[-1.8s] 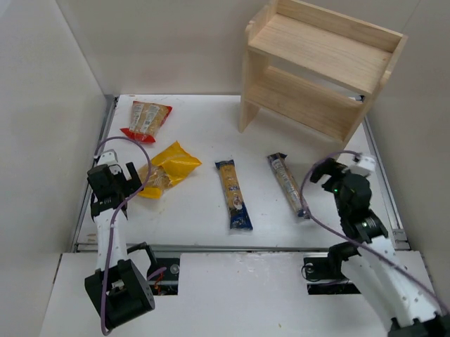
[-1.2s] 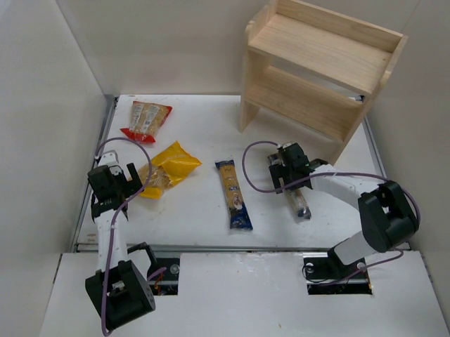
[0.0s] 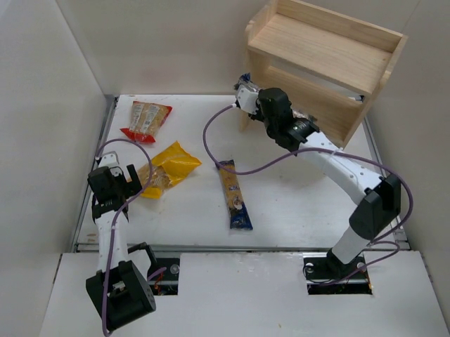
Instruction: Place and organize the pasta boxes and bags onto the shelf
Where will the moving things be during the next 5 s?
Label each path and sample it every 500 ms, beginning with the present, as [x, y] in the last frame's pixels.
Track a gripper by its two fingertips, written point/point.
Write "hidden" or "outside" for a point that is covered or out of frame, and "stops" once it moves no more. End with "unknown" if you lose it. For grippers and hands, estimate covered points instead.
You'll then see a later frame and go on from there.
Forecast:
clear spaghetti pack with dark ends: [275, 101] [301, 95] [298, 96] [298, 96] [298, 96] [298, 96] [298, 96] [298, 96] [298, 96] [298, 96] [302, 91]
blue and yellow spaghetti pack: [234, 194] [234, 194] [234, 194] [234, 194] [232, 195] [243, 186] [255, 156] [266, 121] [299, 85] [294, 100] [296, 100]
robot's left gripper: [109, 191]/[135, 183] [107, 191]/[134, 183] [107, 191]/[133, 183] [107, 191]/[134, 183] [120, 184]/[147, 183] [108, 182]/[133, 170] [113, 184]/[136, 170] stops
robot's right gripper: [276, 107]/[281, 98] [299, 100]/[302, 91] [289, 101]/[304, 78] [223, 160]/[242, 146] [221, 198]/[240, 188] [234, 193]/[242, 187] [250, 157]/[256, 149] [258, 127]/[265, 117] [289, 88]/[295, 78] [288, 100]/[292, 91] [289, 103]/[294, 94]

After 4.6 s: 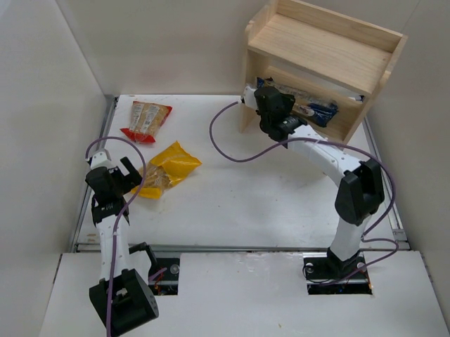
yellow pasta bag: [165, 171] [165, 171] [165, 171] [165, 169] [167, 167] [179, 148] [190, 134] [189, 135] [197, 137] [222, 114] [280, 64]
robot's left gripper: [112, 183]/[136, 171] [112, 183]/[136, 171] [112, 183]/[136, 171] [140, 163]/[164, 173] [159, 168]/[161, 170] [169, 154]/[171, 152] [184, 130]/[185, 129] [188, 127]/[190, 126] [187, 127]/[193, 121] [157, 123]/[162, 115] [151, 135]/[156, 127]
robot's right gripper: [288, 104]/[293, 95] [290, 101]/[295, 93] [282, 108]/[298, 90] [257, 134]/[277, 114] [253, 163]/[274, 146] [217, 163]/[235, 153] [205, 140]/[211, 141] [197, 137]/[202, 138] [202, 136]/[205, 135] [228, 114]/[233, 112] [271, 38]/[278, 34]

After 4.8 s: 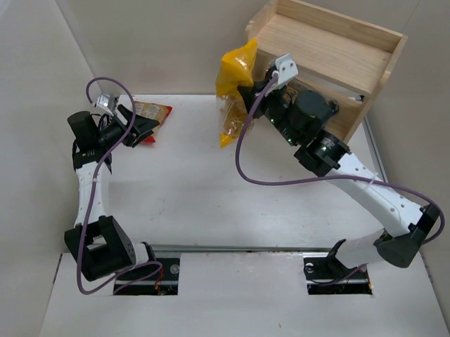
yellow pasta bag: [236, 91] [337, 30] [336, 39] [334, 48] [332, 47] [332, 41] [335, 38] stops
red pasta bag: [146, 122] [146, 122] [146, 122] [146, 122] [146, 122] [146, 122] [146, 122] [147, 122] [152, 124] [180, 141] [197, 138]
robot's left gripper: [152, 130]/[158, 121] [148, 139]/[155, 132] [145, 152]/[155, 145] [148, 155]/[158, 148] [150, 155]/[161, 149] [151, 156]/[162, 150] [126, 131]/[151, 130] [135, 122]/[157, 128] [148, 126]/[151, 126] [177, 150]/[179, 148] [192, 136]/[193, 134]
robot's right gripper: [238, 85]/[244, 82] outside [323, 36]/[328, 31] [315, 43]/[347, 20] [334, 63]/[340, 62] [343, 49]/[346, 50] [349, 46]/[378, 47] [326, 68]/[367, 62] [296, 78]/[334, 68] [211, 148]/[230, 134] [209, 145]/[217, 145]

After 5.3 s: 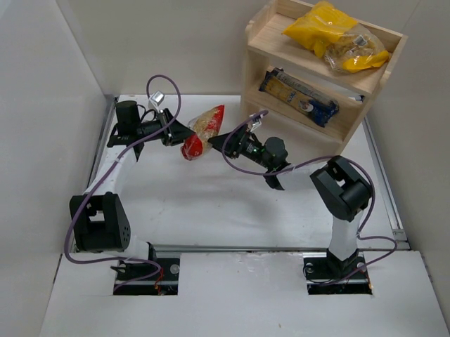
red pasta bag: [203, 132] [201, 126] [202, 126] [210, 139] [244, 174] [246, 177] [243, 175] [236, 176] [232, 184] stops
robot's left gripper: [197, 135]/[197, 134] [198, 134]/[199, 132] [197, 138]/[200, 134] [183, 137]/[186, 130] [167, 143]/[170, 135] [165, 144]/[168, 137] [165, 145]/[168, 138] [163, 145]/[166, 138] [160, 144]/[163, 137] [163, 145]/[166, 138] [166, 147]/[169, 140]
robot's right gripper: [209, 139]/[211, 144] [205, 129]/[206, 135] [205, 130]/[206, 131] [214, 135]/[218, 134] [251, 58]/[252, 57] [242, 188]/[256, 171] [240, 188]/[254, 170] [237, 177]/[241, 172] [226, 139]/[237, 134] [238, 191]/[255, 179] [230, 197]/[246, 187]

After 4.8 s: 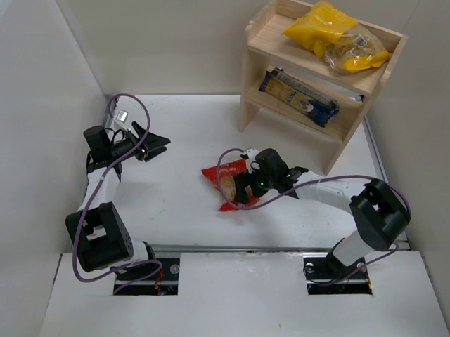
red pasta bag: [231, 185] [226, 184] [216, 182] [211, 180] [218, 168] [213, 126] [274, 17] [282, 19] stops
robot's left gripper: [166, 147]/[169, 140] [166, 148]/[169, 141] [167, 149]/[170, 142] [167, 150]/[170, 143] [163, 149]/[166, 142] [162, 149]/[165, 142] [161, 149]/[165, 141] [161, 150]/[165, 143] [161, 152]/[166, 145] [144, 156]/[151, 148] [103, 178]/[123, 170]
robot's right gripper: [235, 199]/[251, 189] [225, 193]/[243, 185] [215, 192]/[234, 184] [211, 185]/[215, 183] [217, 174]/[220, 175] [212, 136]/[215, 136] outside [275, 19]/[282, 20] [281, 23]/[311, 25] [360, 95]/[393, 104] [369, 160]/[392, 178]

